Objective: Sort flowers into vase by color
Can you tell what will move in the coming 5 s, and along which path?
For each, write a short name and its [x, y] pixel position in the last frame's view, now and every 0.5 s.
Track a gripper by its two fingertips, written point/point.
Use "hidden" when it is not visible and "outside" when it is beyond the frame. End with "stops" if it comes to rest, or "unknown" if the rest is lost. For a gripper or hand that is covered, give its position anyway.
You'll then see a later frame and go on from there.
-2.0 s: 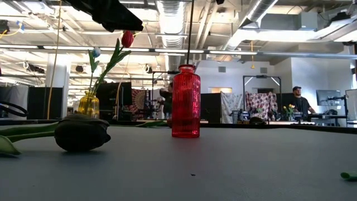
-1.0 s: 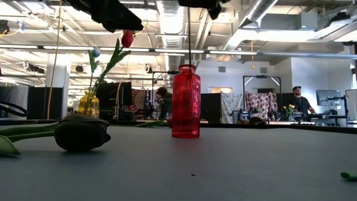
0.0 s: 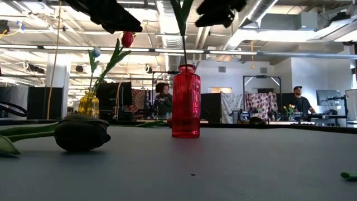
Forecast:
red tulip: [350, 176] [350, 176] [350, 176] [350, 176] [349, 175] [341, 168] [339, 166] [339, 166] hidden [305, 54] [267, 42]
robot's left gripper: [141, 30]/[139, 26] [140, 32]/[139, 28] [138, 36]/[135, 33] [136, 37]/[133, 34] stops
robot's right gripper: [196, 13]/[195, 26] [228, 15]/[224, 30] outside/[273, 22] outside outside outside outside outside outside [303, 62]/[302, 62] [255, 45]/[254, 44]

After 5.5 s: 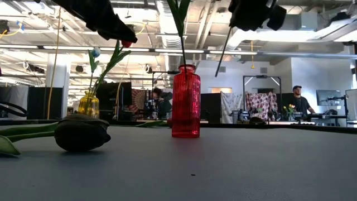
red tulip: [230, 31] [233, 21] [230, 21] [230, 27] [221, 28] [210, 26] [201, 26] [193, 26] [189, 26] [191, 23] [179, 17]
robot's left gripper: [136, 41]/[134, 38] [139, 47]/[139, 45] [145, 36]/[146, 32] [172, 23]/[172, 14] [190, 32]/[191, 25] [183, 40]/[184, 31] [184, 34]/[184, 23] [184, 31]/[183, 20] [184, 28]/[183, 25] [184, 28]/[184, 28] [180, 18]/[180, 18]
robot's right gripper: [231, 25]/[231, 25] [236, 8]/[236, 8] [233, 9]/[232, 9] [231, 22]/[231, 22] [225, 31]/[225, 31] [210, 30]/[210, 30] [199, 25]/[199, 25] [192, 26]/[192, 26] [190, 26]/[190, 26] [191, 30]/[186, 23] [209, 31]/[202, 22]

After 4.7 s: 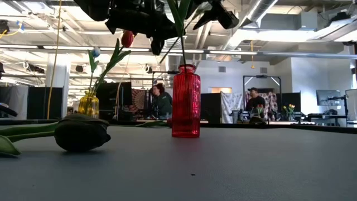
red tulip: [191, 21] [168, 13] [160, 6] [169, 8] [176, 11] [178, 15] [180, 17] [184, 21] [189, 24] [193, 28] [191, 39]
robot's left gripper: [184, 32]/[184, 32] outside outside outside [182, 16]/[182, 16] [181, 8]/[181, 8] [183, 13]/[183, 13] [184, 16]/[184, 16] [192, 30]/[192, 30] [193, 46]/[193, 46] [192, 54]/[191, 51]
robot's right gripper: [194, 29]/[187, 19] [232, 38]/[226, 33] [264, 48]/[259, 48] [273, 53]/[268, 54] [245, 61]/[243, 62] [236, 78]/[233, 78] [227, 67]/[225, 67] stops

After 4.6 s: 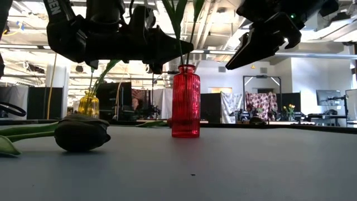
red tulip: [194, 29] [191, 40] stops
dark-headed tulip: [47, 135] [47, 135] [47, 135] [47, 135] [47, 135] [47, 135] [49, 133] [48, 134] [54, 133] [65, 131] [77, 128]
robot's left gripper: [192, 47]/[192, 47] [191, 55]/[191, 52] [173, 53]/[171, 48] [128, 61]/[124, 54] [46, 50]/[37, 36] outside outside outside outside outside outside
robot's right gripper: [228, 68]/[226, 68] [228, 68]/[226, 68] [227, 67]/[225, 67] [226, 67]/[224, 67] [224, 64]/[222, 64] [222, 43]/[221, 48] [241, 24]/[237, 33] [245, 21]/[241, 30] stops

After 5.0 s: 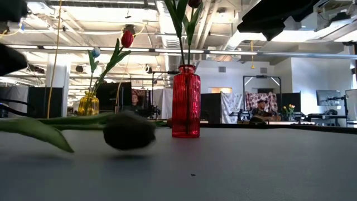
dark-headed tulip: [77, 128] [88, 132] [99, 136] [106, 138] [106, 138] [113, 135] hidden hidden hidden hidden hidden
robot's left gripper: outside [5, 103]/[5, 103] [41, 118]/[26, 118] outside outside outside [3, 80]/[2, 80] outside outside outside outside
robot's right gripper: [244, 22]/[239, 30] [244, 21]/[239, 30] [244, 22]/[240, 30] [248, 19]/[243, 28] [248, 19]/[243, 28] [249, 19]/[243, 28] [249, 18]/[243, 27] [249, 18]/[243, 27] [249, 19]/[243, 27] [241, 43]/[237, 48] [236, 50]/[234, 54]

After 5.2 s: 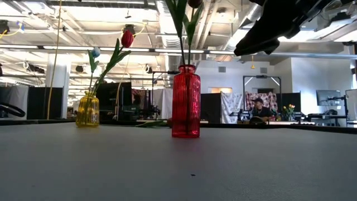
dark-headed tulip: hidden hidden hidden [166, 8] [170, 12] [179, 18] [184, 21] [186, 25] [187, 28] stops
robot's left gripper: outside outside outside outside [174, 14]/[174, 14] [184, 18]/[184, 18] [188, 28]/[188, 28] [190, 36]/[190, 36] [191, 41]/[191, 41] stops
robot's right gripper: [237, 49]/[235, 54] [235, 46]/[234, 52] [234, 48]/[232, 53] [234, 49]/[233, 54] [230, 48]/[229, 53] [230, 47]/[229, 52] [230, 47]/[229, 52] [230, 47]/[229, 52] [231, 47]/[229, 52] outside outside

